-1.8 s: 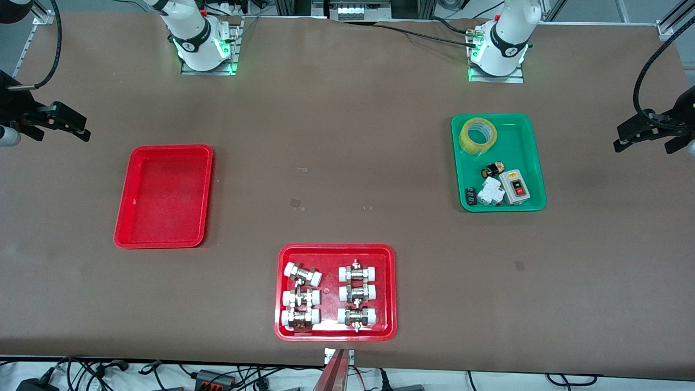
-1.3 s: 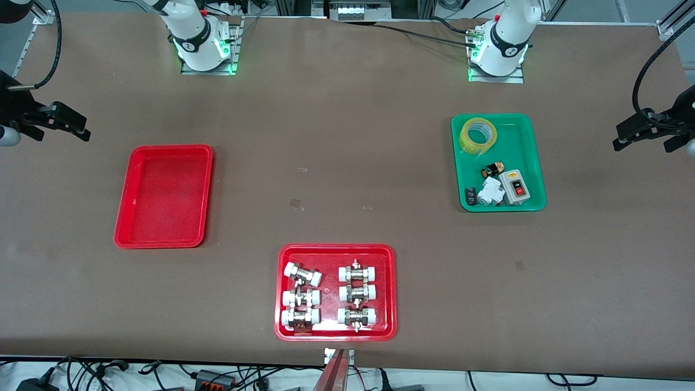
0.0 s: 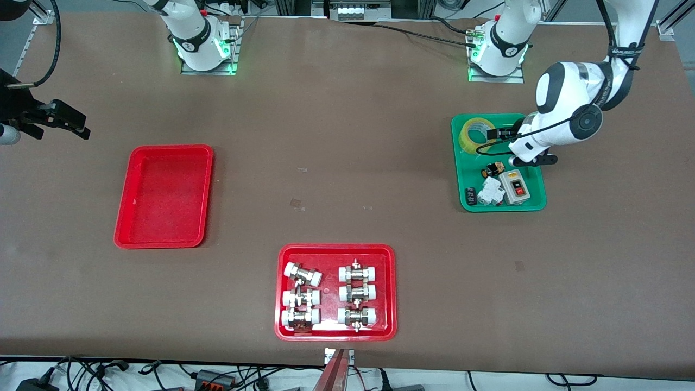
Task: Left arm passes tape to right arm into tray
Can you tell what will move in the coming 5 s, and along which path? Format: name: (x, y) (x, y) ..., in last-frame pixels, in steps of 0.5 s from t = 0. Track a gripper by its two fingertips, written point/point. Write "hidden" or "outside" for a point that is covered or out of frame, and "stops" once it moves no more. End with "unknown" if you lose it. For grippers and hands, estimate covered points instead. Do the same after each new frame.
yellow tape roll: (478, 136) (478, 136) (478, 136) (465, 134) (444, 132) (401, 123) (333, 108) (326, 110) stops
robot's left gripper: (490, 136)/(518, 134) (483, 135)/(508, 132) (488, 135)/(498, 133) (489, 135)/(495, 134) (483, 141)/(490, 141) (402, 110)/(409, 111) (347, 107)/(354, 107) (337, 109)/(345, 109) stops
robot's right gripper: (43, 135)/(86, 136) (43, 135)/(86, 135) (45, 136)/(87, 137) (49, 137)/(92, 137) (60, 136)/(102, 135) (95, 149)/(134, 145) (166, 151)/(195, 139) (247, 131)/(274, 118) (284, 131)/(310, 118) (293, 121)/(320, 107) (296, 120)/(320, 107)

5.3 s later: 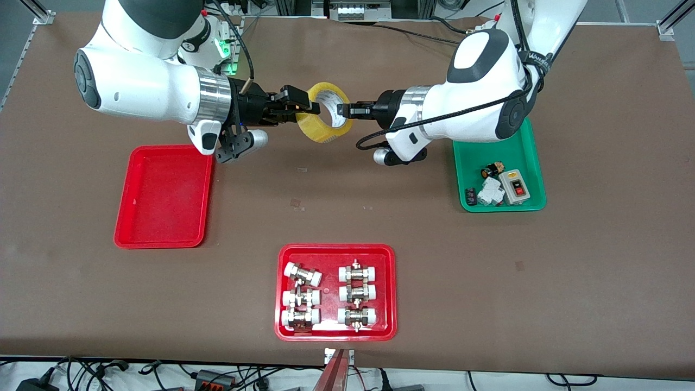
yellow tape roll: (323, 112) (323, 115) (314, 130) (231, 185) (178, 193) (167, 189) (165, 190) (160, 191) stops
robot's left gripper: (338, 110)/(345, 109) (336, 110)/(347, 109) (391, 131)/(421, 128) (476, 159)/(510, 165) (528, 142)/(569, 152) (555, 103)/(600, 111) (574, 117)/(621, 124) (581, 135)/(629, 138) (590, 147)/(637, 149) (608, 147)/(654, 146) (612, 148)/(658, 146)
robot's right gripper: (303, 118)/(318, 110) (303, 118)/(318, 110) (291, 136)/(306, 130) (206, 192)/(215, 194) (154, 195)/(159, 195) (151, 192)/(155, 191) (150, 193)/(155, 192) (145, 199)/(155, 195) (99, 195)/(121, 191) (70, 174)/(106, 174) (31, 177)/(75, 178)

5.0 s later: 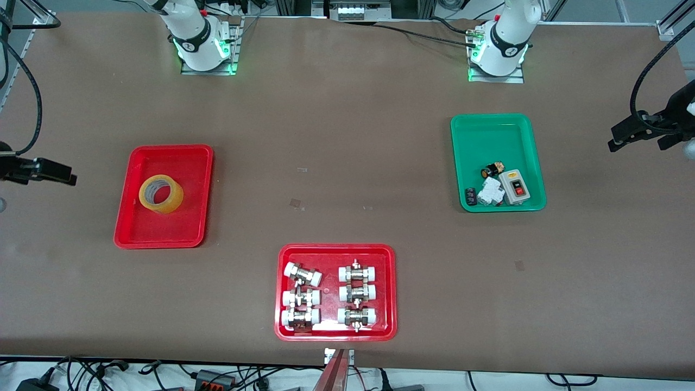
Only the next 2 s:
robot's right gripper: (29, 180)/(73, 181) (22, 190)/(69, 192) (24, 164)/(70, 166) (34, 149)/(79, 150) (38, 147)/(83, 148)

